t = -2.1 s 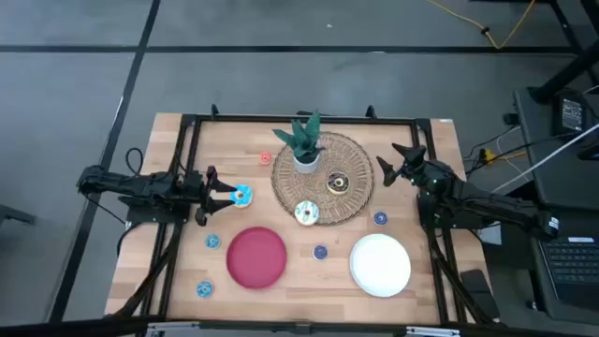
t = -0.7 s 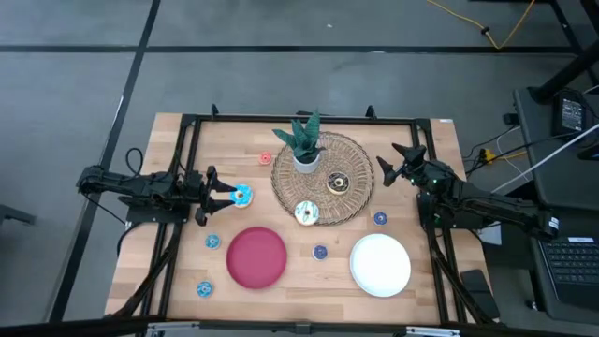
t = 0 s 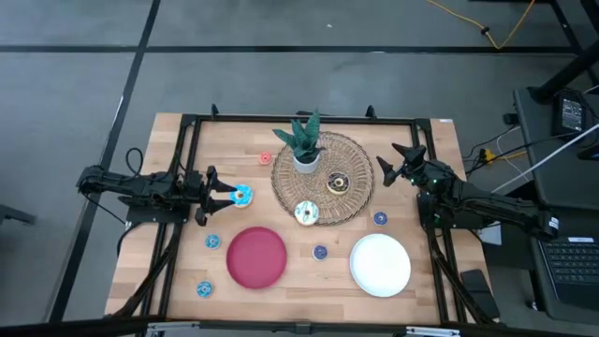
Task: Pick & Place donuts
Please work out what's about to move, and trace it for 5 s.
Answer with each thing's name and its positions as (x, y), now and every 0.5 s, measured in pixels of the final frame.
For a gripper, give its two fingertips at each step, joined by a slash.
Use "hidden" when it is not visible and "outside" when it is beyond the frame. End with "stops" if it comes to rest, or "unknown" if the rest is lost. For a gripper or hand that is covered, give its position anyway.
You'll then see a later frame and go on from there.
robot's right gripper: (377, 156)/(392, 144) (377, 156)/(392, 144) (377, 156)/(392, 144) (377, 157)/(392, 144) (377, 156)/(392, 144) (377, 154)/(392, 140) (385, 130)/(403, 120) (386, 125)/(404, 124) (373, 151)/(391, 156) (364, 175)/(384, 178) (360, 198)/(381, 197)

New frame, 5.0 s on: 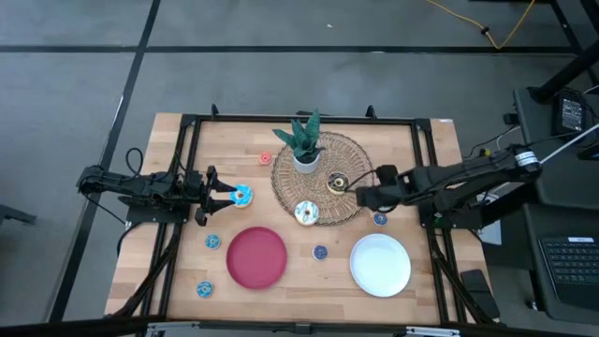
robot's right gripper: (360, 198)/(381, 197) (361, 219)/(382, 212) (363, 225)/(382, 214) (364, 227)/(383, 214) (367, 226)/(382, 217) (371, 227)/(385, 218) (369, 226)/(382, 217) (370, 226)/(380, 219) (373, 224)/(377, 221) stops

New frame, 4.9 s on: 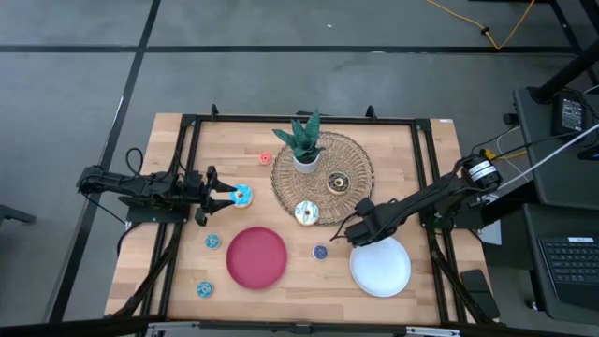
small dark blue donut: hidden hidden hidden hidden (335, 194) (383, 225) (431, 256) (475, 272) (505, 227) (497, 178) (465, 128)
robot's right gripper: (374, 222)/(375, 221) (372, 213)/(373, 212) (355, 213)/(355, 211) (346, 211)/(346, 210) (340, 203)/(340, 201) (354, 203)/(353, 201) (409, 242)/(407, 240) (509, 295)/(506, 294) (556, 263)/(554, 261) (469, 118)/(468, 115) (416, 55)/(417, 54)

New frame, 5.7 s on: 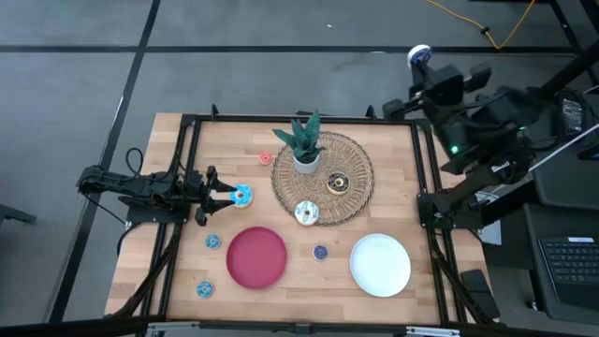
small dark blue donut: (419, 57) (381, 87) (343, 118) (305, 148) (296, 190) (297, 204) hidden hidden hidden hidden hidden
robot's right gripper: (411, 61)/(413, 61) (375, 86)/(376, 85) (348, 105)/(349, 104) (303, 152)/(303, 152) (296, 199)/(296, 198) (304, 219)/(305, 219) (328, 243)/(329, 243) (351, 260)/(351, 260) (375, 269)/(375, 269) (389, 276)/(389, 276) (394, 270)/(395, 270)

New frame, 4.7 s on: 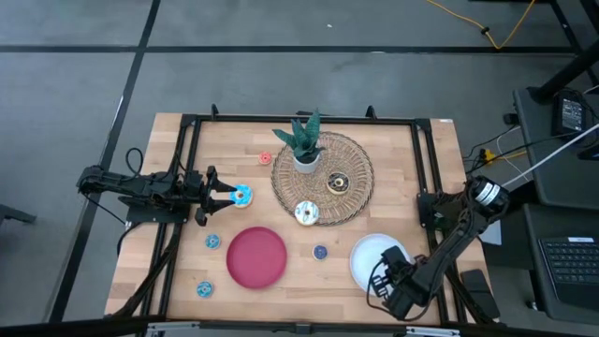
robot's right gripper: (392, 273)/(392, 273) (393, 271)/(397, 269) (389, 269)/(401, 263) (381, 257)/(389, 245) (364, 249)/(366, 235) (338, 258)/(333, 243) (328, 264)/(322, 250) (327, 268)/(321, 254) (323, 267)/(318, 254) (323, 259)/(320, 247) (322, 255)/(321, 252)

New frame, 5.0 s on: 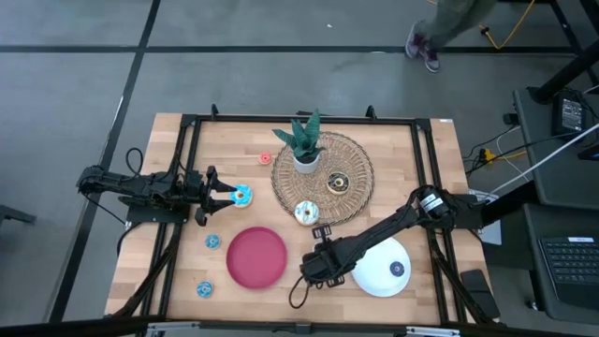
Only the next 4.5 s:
robot's right gripper: (322, 255)/(321, 252) (317, 257)/(317, 256) (309, 262)/(308, 261) (303, 262)/(303, 261) (298, 248)/(298, 247) (313, 247)/(313, 246) (349, 255)/(349, 255) (376, 275)/(376, 275) (385, 284)/(385, 283) (385, 286)/(385, 285)

